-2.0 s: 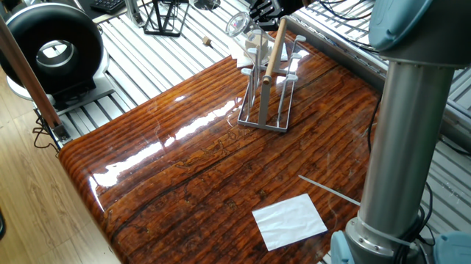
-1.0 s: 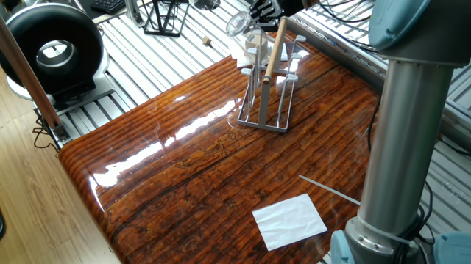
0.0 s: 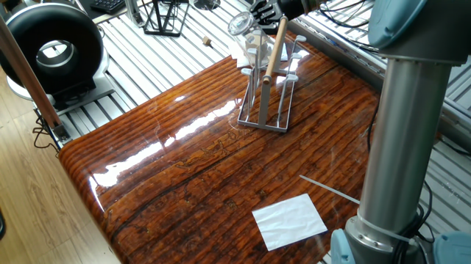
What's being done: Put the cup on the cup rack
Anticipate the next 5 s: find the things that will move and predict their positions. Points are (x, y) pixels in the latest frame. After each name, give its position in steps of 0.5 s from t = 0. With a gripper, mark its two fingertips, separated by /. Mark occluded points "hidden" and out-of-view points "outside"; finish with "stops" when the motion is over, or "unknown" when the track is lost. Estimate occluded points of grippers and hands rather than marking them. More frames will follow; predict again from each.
clear glass cup: (251, 40) (252, 41) (252, 42) (252, 44) (252, 45) (253, 46) (253, 46) (255, 47) (256, 48) (257, 50) (257, 53)
gripper: (238, 28)/(238, 28) (238, 28)/(238, 28) (238, 30)/(238, 30) (238, 33)/(238, 32) (239, 35)/(239, 34) (240, 38)/(240, 38) (241, 40)/(241, 39) (242, 41)/(240, 38) (241, 40)/(240, 38) (241, 40)/(239, 36) (241, 39)/(238, 33)

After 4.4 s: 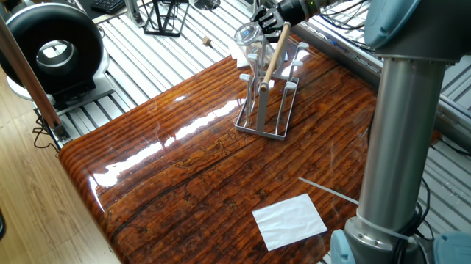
clear glass cup: (257, 49) (257, 52) (257, 55) (258, 57) (261, 59) (264, 60) (265, 61) stops
gripper: (241, 40)/(239, 36) (241, 39)/(238, 34) (241, 40)/(237, 32) (243, 43)/(239, 36) (247, 48)/(242, 40) (250, 51)/(244, 44) (253, 55)/(247, 48) (258, 60)/(251, 53) (263, 65)/(255, 57) (268, 67)/(260, 60) (276, 66)/(268, 60)

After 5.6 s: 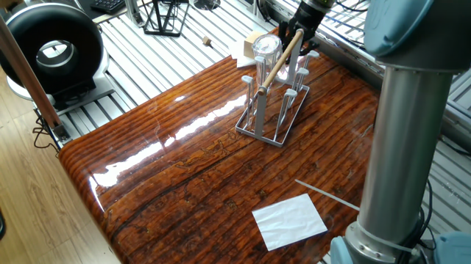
gripper: (285, 64)/(277, 58) (294, 61)/(288, 56) (304, 52)/(300, 48) (306, 47)/(304, 44) (308, 42)/(308, 42) (304, 39)/(304, 38) (298, 38)/(298, 38) (296, 40)/(296, 40) (303, 40)/(303, 40) (316, 39)/(315, 38) (321, 38)/(321, 37)

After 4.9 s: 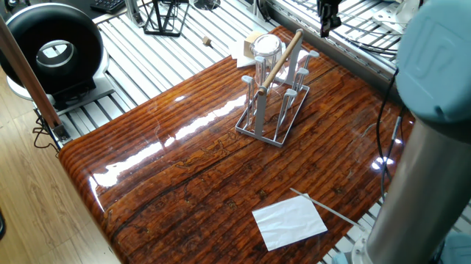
gripper: (321, 38)/(320, 37) (321, 38)/(321, 38) (318, 37)/(318, 37) (312, 36)/(312, 36) (307, 36)/(307, 36) (309, 39)/(309, 39) (309, 41)/(309, 40) (299, 40)/(299, 40) (294, 38)/(294, 38) (293, 37)/(293, 37) (305, 26)/(305, 26)

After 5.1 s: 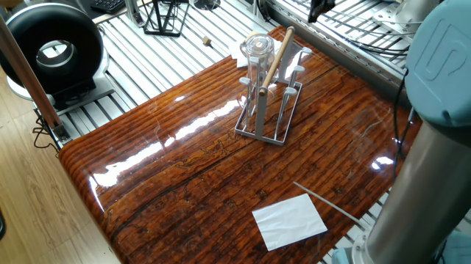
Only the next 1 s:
gripper: (308, 23)/(308, 23) (301, 15)/(300, 15) (274, 14)/(274, 14)

